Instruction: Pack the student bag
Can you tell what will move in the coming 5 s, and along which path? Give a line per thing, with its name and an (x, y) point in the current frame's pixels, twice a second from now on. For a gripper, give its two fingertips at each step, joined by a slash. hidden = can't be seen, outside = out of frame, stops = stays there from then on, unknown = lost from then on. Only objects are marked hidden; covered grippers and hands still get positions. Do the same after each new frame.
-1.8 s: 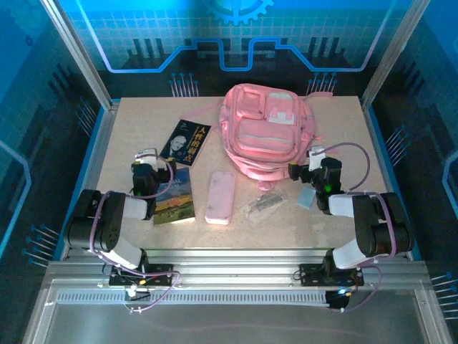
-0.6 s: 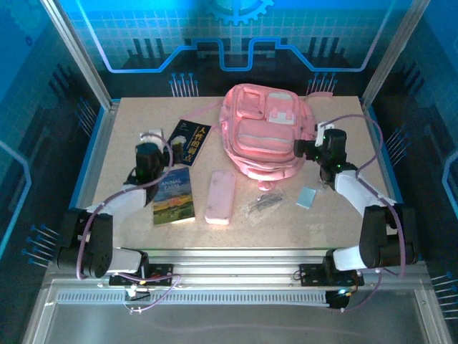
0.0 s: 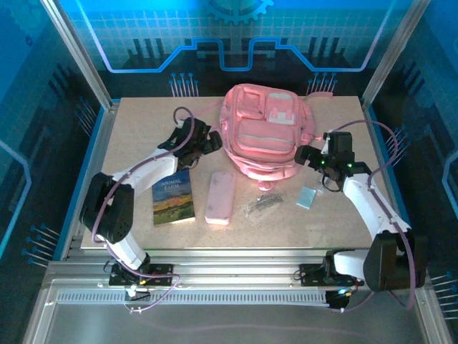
pink backpack: (266, 132) (266, 132) (273, 133) (280, 134) (280, 134) (279, 132) (278, 131) (273, 129) (267, 123) (265, 120) (265, 119)
small grey wrapped eraser: (326, 178) (326, 178) (326, 178) (326, 178) (326, 178) (322, 173) (318, 169) stops
robot's left gripper: (193, 148)/(215, 140) (223, 165)/(243, 155) (232, 152)/(251, 145) (231, 124)/(251, 117) (219, 131)/(241, 126) (236, 168)/(258, 162) (252, 177)/(274, 176) (272, 178)/(292, 183) (277, 165)/(290, 167) (272, 148)/(284, 149) (274, 149)/(277, 149)
robot's right gripper: (300, 154)/(323, 163) (301, 142)/(315, 151) (299, 152)/(299, 152) (281, 161)/(286, 165) (310, 151)/(321, 161) (311, 154)/(321, 166) (313, 157)/(313, 158) (306, 149)/(306, 149) (298, 142)/(298, 142) (295, 138)/(295, 138) (295, 138)/(295, 138)

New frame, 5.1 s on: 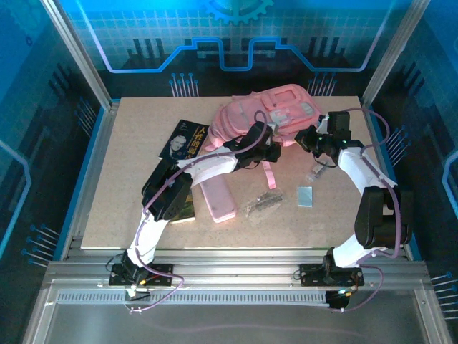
pink backpack: (265, 119) (266, 120) (268, 125) (274, 128) (277, 130) (279, 132) (279, 130) (265, 132) stops
robot's left gripper: (276, 150)/(276, 150) (270, 156)/(270, 156) (244, 161)/(244, 161) (274, 161)/(274, 161) (282, 164)/(282, 164) (273, 171)/(273, 171) (238, 155)/(238, 155) (254, 167)/(254, 167) (280, 163)/(280, 163) (282, 167)/(282, 167) (275, 173)/(275, 173)
robot's right gripper: (295, 138)/(295, 138) (297, 141)/(297, 141) (300, 147)/(300, 147) (301, 137)/(313, 152) (287, 153)/(294, 168) (283, 159)/(283, 159) (288, 154)/(288, 155) (295, 142)/(295, 142) (304, 136)/(315, 148) (295, 154)/(301, 168) (288, 159)/(288, 159)

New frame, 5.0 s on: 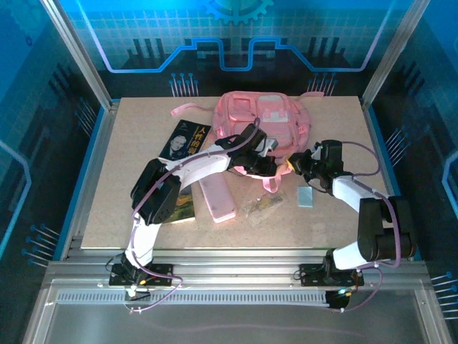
pink backpack: (262, 133) (269, 133) (276, 133) (277, 134) (276, 135) (276, 135) (273, 132) (263, 131) stops
robot's left gripper: (275, 173)/(275, 173) (238, 162)/(238, 162) (268, 154)/(268, 154) (273, 162)/(273, 162) (254, 166)/(254, 166) (229, 149)/(229, 149) (221, 133)/(234, 130) (182, 132)/(203, 126) (159, 132)/(178, 123) (163, 144)/(178, 135) (164, 145)/(175, 138)
robot's right gripper: (288, 159)/(288, 159) (300, 155)/(300, 155) (302, 143)/(312, 159) (292, 151)/(297, 165) (298, 158)/(298, 159) (297, 162)/(298, 162) (284, 158)/(284, 159) (255, 146)/(265, 156) (212, 148)/(226, 152) (196, 158)/(207, 161) (189, 150)/(196, 152)

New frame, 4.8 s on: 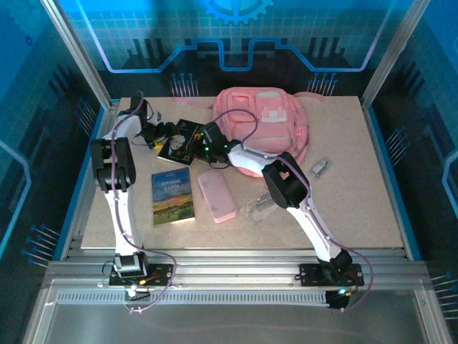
black book with Chinese title: (183, 142) (184, 142) (185, 142) (185, 139) (182, 138) (187, 109) (228, 116) (243, 120) (243, 121) (256, 124) (303, 136)
robot's left gripper: (163, 144)/(177, 136) (165, 155)/(174, 147) (171, 147)/(178, 141) (182, 150)/(188, 145) (183, 150)/(185, 149) (193, 125)/(195, 123) (236, 129)/(238, 127) (250, 138)/(252, 136) (251, 136)/(253, 134) (249, 144)/(255, 138) (248, 125)/(262, 128)
robot's right gripper: (189, 151)/(198, 155) (193, 147)/(200, 150) (195, 147)/(201, 149) (195, 147)/(201, 149) (191, 146)/(201, 149) (208, 135)/(226, 141) (252, 147)/(266, 160) (262, 135)/(269, 149) (258, 134)/(261, 146) (265, 136)/(265, 137) (319, 145)/(320, 146)

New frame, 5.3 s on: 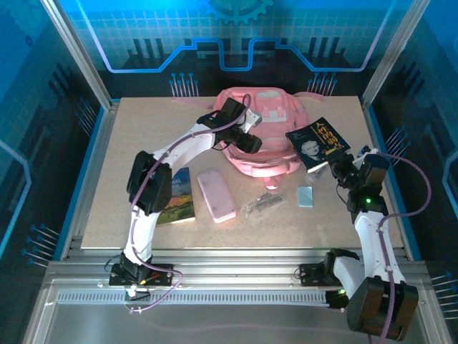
black book with Chinese title: (318, 144) (315, 147) (317, 147) (328, 149) (323, 155) (307, 163) (284, 152) (270, 128) (263, 133) hidden hidden
robot's left gripper: (246, 138)/(258, 146) (245, 147)/(256, 158) (250, 153)/(250, 153) (254, 138)/(254, 138) (253, 122)/(253, 122) (257, 118)/(257, 118) (259, 116)/(259, 116) (260, 115)/(260, 115) (259, 116)/(259, 116) (258, 117)/(258, 117) (249, 130)/(256, 130)
robot's right gripper: (329, 152)/(330, 154) (327, 154)/(328, 156) (330, 155)/(330, 156) (342, 160)/(342, 162) (341, 161)/(341, 163) (324, 168)/(324, 170) (297, 157)/(297, 159) (279, 133)/(279, 135) (269, 132)/(272, 147) (289, 135)/(299, 156) (285, 146)/(302, 159)

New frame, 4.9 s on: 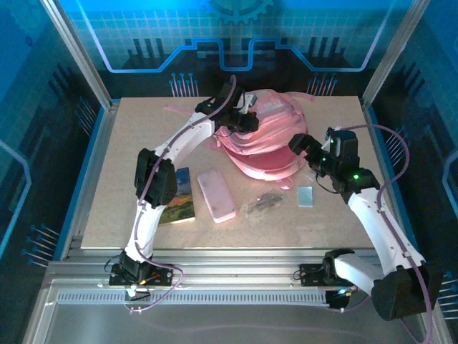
Animal Farm book: (173, 196) (173, 196) (173, 196) (173, 196) (172, 196) (171, 196) (172, 194) (176, 191) (186, 173) (190, 171) (187, 165)
robot's left gripper: (255, 126)/(256, 126) (209, 140)/(223, 137) (163, 180)/(179, 171) (149, 201)/(164, 189) (152, 201)/(162, 191) (152, 201)/(161, 193) (152, 201)/(161, 193) (148, 184)/(165, 168) (159, 179)/(174, 164) (176, 174)/(184, 165) (174, 159)/(175, 158)
robot's right gripper: (293, 141)/(309, 157) (242, 170)/(260, 173) (195, 187)/(207, 185) (183, 189)/(194, 188) (181, 193)/(191, 192) (176, 188)/(183, 188) (171, 190)/(179, 191) (177, 185)/(177, 185) (193, 167)/(194, 167) (197, 166)/(197, 166) (199, 163)/(210, 172)

